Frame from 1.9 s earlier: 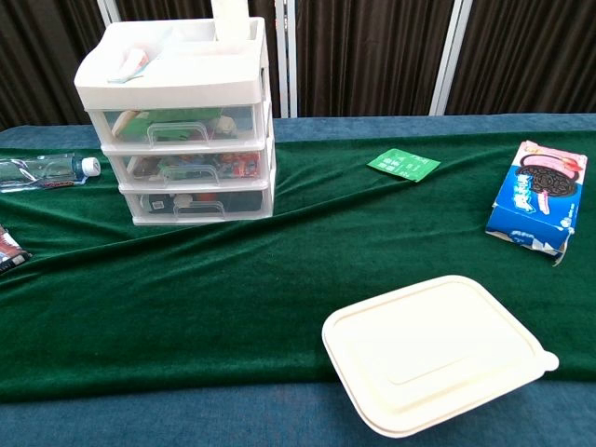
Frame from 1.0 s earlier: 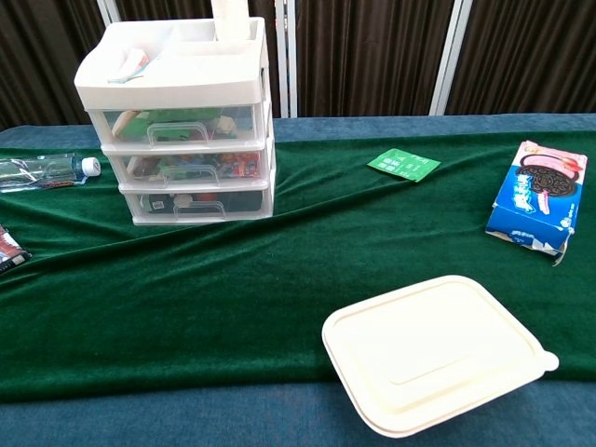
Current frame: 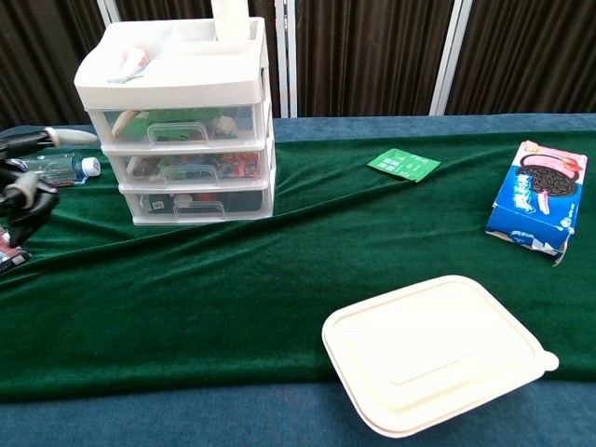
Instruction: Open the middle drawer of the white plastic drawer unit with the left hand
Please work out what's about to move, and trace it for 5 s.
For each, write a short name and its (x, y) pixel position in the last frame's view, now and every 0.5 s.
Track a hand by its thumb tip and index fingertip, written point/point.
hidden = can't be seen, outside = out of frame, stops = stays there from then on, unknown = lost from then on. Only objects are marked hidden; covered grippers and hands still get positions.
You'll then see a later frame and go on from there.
left robot hand: (32, 174)/(97, 139) (92, 157)/(141, 126) (134, 167)/(173, 141) (156, 160)/(193, 136) (169, 161)/(206, 139) (173, 161)/(207, 137) (173, 163)/(210, 138) (171, 164)/(211, 139) (165, 170)/(208, 145) (162, 168)/(204, 144) (169, 165)/(207, 143)

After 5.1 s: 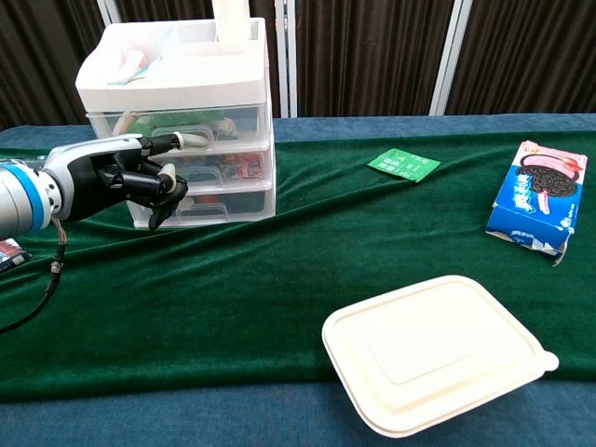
clear plastic drawer with green packets: (182, 129) (184, 130) (180, 134) (177, 138) (174, 142) stops
left robot hand: (170, 165)/(209, 142) (173, 167)/(215, 147) (168, 173)/(212, 154) (162, 179)/(211, 159) (156, 189)/(210, 168) (146, 193)/(200, 171) (125, 203)/(181, 179) (71, 205)/(139, 201) (47, 146)/(113, 116) (83, 116)/(129, 62) (121, 133)/(160, 90)

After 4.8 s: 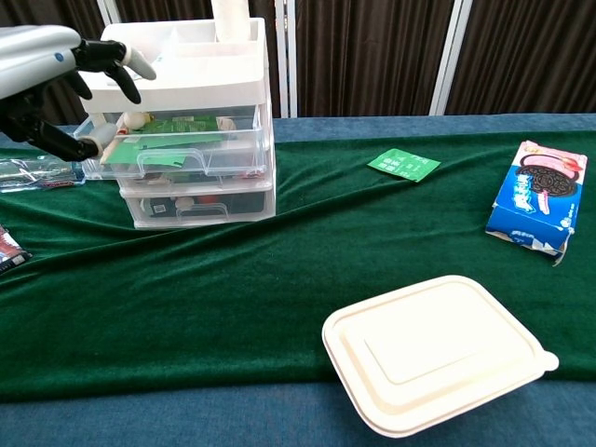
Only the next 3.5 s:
clear plastic drawer with green packets: (171, 142) (171, 142) (171, 145) (170, 150) (169, 153) (169, 156) stops
left robot hand: (114, 126)/(154, 77) (133, 143)/(170, 110) (138, 151)/(172, 124) (141, 156)/(175, 133) (139, 162)/(174, 141) (136, 163)/(172, 143) (129, 162)/(167, 142) (101, 119)/(143, 20)

